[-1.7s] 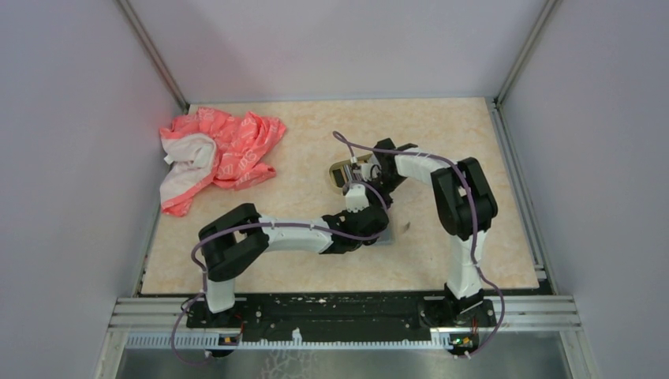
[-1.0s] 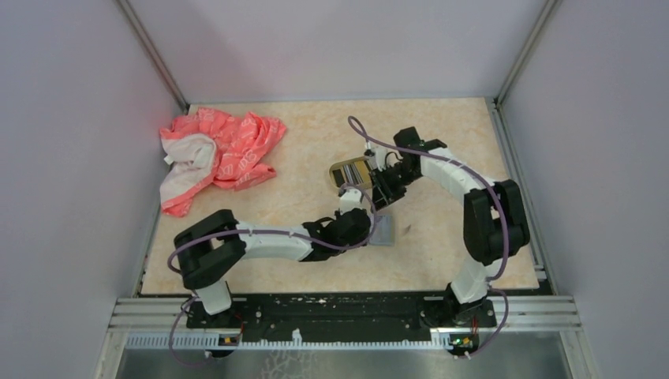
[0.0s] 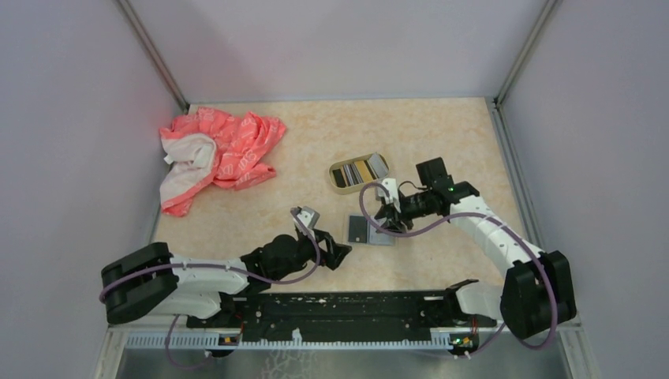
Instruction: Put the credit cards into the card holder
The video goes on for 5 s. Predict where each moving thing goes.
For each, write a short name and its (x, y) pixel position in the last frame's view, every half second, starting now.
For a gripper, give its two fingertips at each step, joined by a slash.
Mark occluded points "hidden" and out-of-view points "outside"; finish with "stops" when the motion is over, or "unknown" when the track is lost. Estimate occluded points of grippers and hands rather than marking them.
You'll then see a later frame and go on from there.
robot's left gripper: (330, 234)/(350, 246) (335, 234)/(353, 242) (335, 234)/(349, 237) (348, 234)/(355, 235) (348, 232)/(358, 233) (349, 232)/(359, 233) (354, 232)/(362, 234) (360, 232)/(367, 233) (365, 233)/(371, 234) (363, 232)/(369, 233) (353, 228)/(361, 230)
robot's right gripper: (376, 230)/(375, 219) (381, 234)/(380, 223) (382, 234)/(381, 230) (385, 237)/(384, 234) (385, 237)/(385, 234) (385, 238)/(385, 234) (385, 238)/(384, 235) (381, 232)/(381, 223) (370, 224)/(376, 217) (371, 223)/(377, 219) (380, 220)/(383, 219)

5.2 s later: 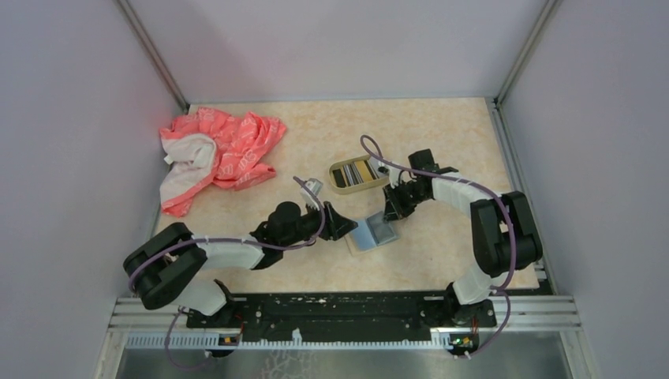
robot's left gripper: (349, 221)/(357, 224) (363, 234)/(368, 236) (349, 236)/(355, 239) (307, 225)/(326, 232) stops
robot's right gripper: (384, 220)/(385, 219) (391, 213)/(396, 209) (373, 171)/(382, 159) (370, 157)/(380, 150) (373, 162)/(383, 156) (370, 168)/(378, 164) (370, 166)/(378, 163) (376, 166)/(377, 165) (374, 170)/(378, 169) (377, 169)/(380, 168) (381, 167)/(383, 167)

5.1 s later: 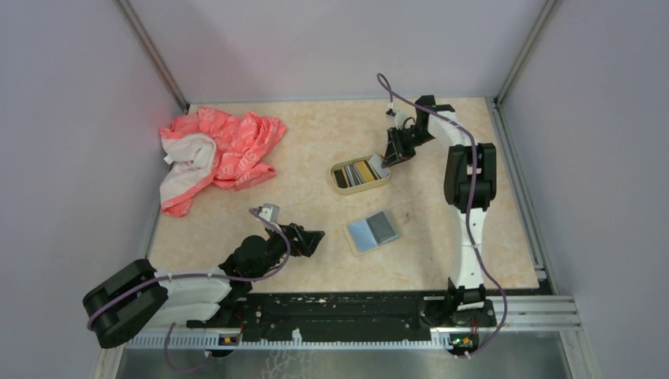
gold credit card: hidden hidden hidden hidden hidden (384, 159) (387, 155) (388, 154) (378, 163) (365, 178) (354, 190)
robot's left gripper: (304, 227)/(323, 231) (304, 227)/(323, 231) (304, 227)/(323, 231) (304, 227)/(323, 231) (304, 227)/(323, 231) (304, 227)/(323, 231) (304, 227)/(323, 231) (304, 227)/(323, 231) (314, 216)/(328, 222) (340, 209)/(351, 212) (349, 197)/(355, 199)
robot's right gripper: (382, 167)/(384, 167) (384, 166)/(385, 166) (385, 165)/(386, 165) (386, 165)/(387, 165) (387, 165)/(387, 165) (391, 157)/(391, 157) (394, 154)/(394, 154) (397, 152)/(397, 152) (391, 158)/(391, 158) (369, 184)/(369, 184) (362, 188)/(362, 188)

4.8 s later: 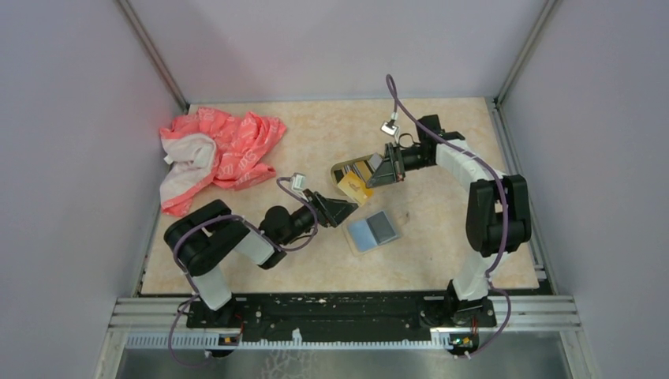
gold credit card: (355, 188) (351, 193) (344, 206) (338, 219) (339, 227) (338, 243) (338, 243) (338, 243) (341, 245) (352, 246) (361, 240)
robot's left gripper: (348, 201)/(356, 204) (351, 194)/(351, 194) (345, 208)/(345, 208) (340, 221)/(340, 221) (326, 221)/(327, 239) (321, 227)/(325, 244) (329, 241)/(329, 244) (330, 242)/(330, 244) (327, 247)/(327, 247) (344, 245)/(344, 245) (353, 238)/(353, 238)
robot's right gripper: (365, 186)/(365, 186) (360, 191)/(360, 191) (360, 212)/(360, 201) (348, 226)/(347, 224) (349, 234)/(349, 234) (348, 245)/(348, 245) (348, 245)/(348, 245) (348, 245)/(348, 244) (356, 236)/(354, 226) (384, 218)/(388, 206) (388, 218)/(395, 206)

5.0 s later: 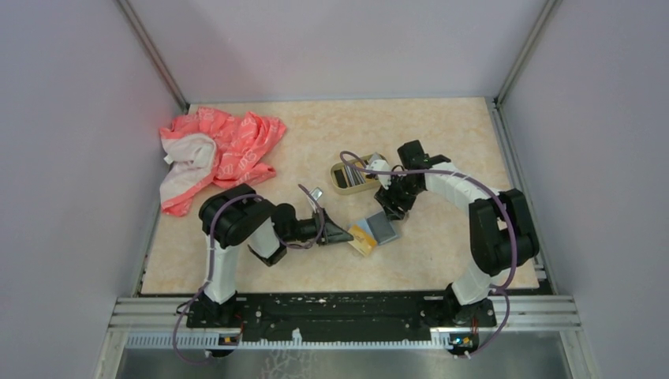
gold credit card: (362, 240) (366, 234) (365, 236) (365, 236) (364, 237) (364, 237) (366, 236) (368, 233) stops

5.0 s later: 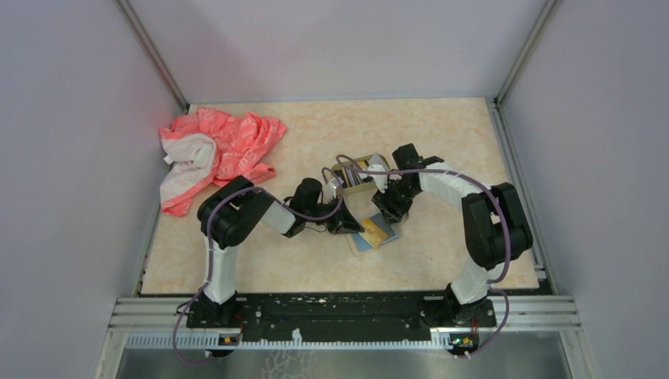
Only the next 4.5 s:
robot's right gripper: (386, 223)/(391, 213) (382, 222)/(386, 214) (378, 221)/(382, 214) (367, 228)/(366, 221) (359, 259)/(359, 258) (359, 254)/(358, 253) (362, 246)/(361, 246) (361, 242)/(361, 242) (369, 236)/(369, 235) (366, 242)/(366, 241)

